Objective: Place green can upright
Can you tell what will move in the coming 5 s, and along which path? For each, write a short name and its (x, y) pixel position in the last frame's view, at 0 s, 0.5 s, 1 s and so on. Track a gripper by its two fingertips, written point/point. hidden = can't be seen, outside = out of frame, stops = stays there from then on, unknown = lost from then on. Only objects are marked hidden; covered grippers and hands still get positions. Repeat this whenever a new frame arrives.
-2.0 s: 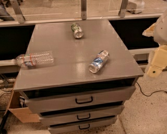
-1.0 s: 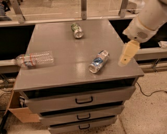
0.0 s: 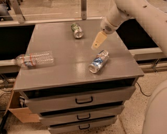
robot gripper: (93, 49)/(102, 25) (91, 47)/(101, 24) (85, 41)/(97, 21) (77, 32)/(93, 17) (73, 28)/(91, 17) (70, 25)/(91, 19) (67, 25)/(90, 20) (67, 27)/(91, 21) (67, 30)/(89, 23) (69, 32)/(87, 25) (71, 33)/(82, 27)

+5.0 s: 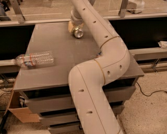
green can: (77, 30) (82, 24) (86, 19) (96, 10) (104, 10) (111, 14) (118, 17) (119, 16) (119, 15) (118, 19) (123, 21)
robot gripper: (71, 33)/(82, 27) (76, 27)/(85, 22) (81, 21)/(88, 16) (90, 12)/(97, 7) (98, 12)/(105, 7) (105, 16)/(112, 10) (111, 19)/(118, 13) (112, 19)/(119, 13) (112, 18)/(119, 12) (111, 22)/(118, 15) (116, 24)/(123, 17)

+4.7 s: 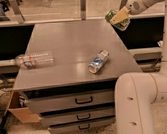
green can: (118, 20) (126, 22) (134, 24) (140, 24) (145, 24) (141, 31) (137, 38) (135, 42) (137, 40) (139, 37) (140, 36)
robot gripper: (111, 23)/(117, 16) (119, 24)/(125, 18) (127, 25)/(133, 19) (133, 24)/(139, 19) (139, 23)/(144, 19) (135, 30)/(141, 26) (132, 37)/(138, 34) (130, 41)/(136, 38) (132, 39)/(138, 36) (134, 36)/(140, 35) (135, 34)/(142, 33)

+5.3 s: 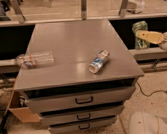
green can: (141, 35) (139, 37) (137, 39) (137, 40) (136, 41) (136, 44) (135, 47) (133, 50) (132, 52) (132, 53) (133, 54)
robot gripper: (136, 34)/(142, 32) (134, 36)/(141, 34) (132, 38)/(140, 36) (132, 40)/(141, 37) (131, 41)/(141, 38) (131, 44)/(141, 40) (130, 48)/(140, 43) (128, 50)/(138, 46) (126, 52)/(137, 49) (127, 53)/(138, 50) (128, 55)/(138, 52)

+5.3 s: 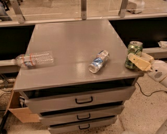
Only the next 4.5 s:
robot gripper: (128, 56)/(139, 53) (127, 61)/(140, 55) (128, 67)/(142, 56) (138, 62)/(149, 52) (157, 52)/(165, 46) outside outside outside outside outside

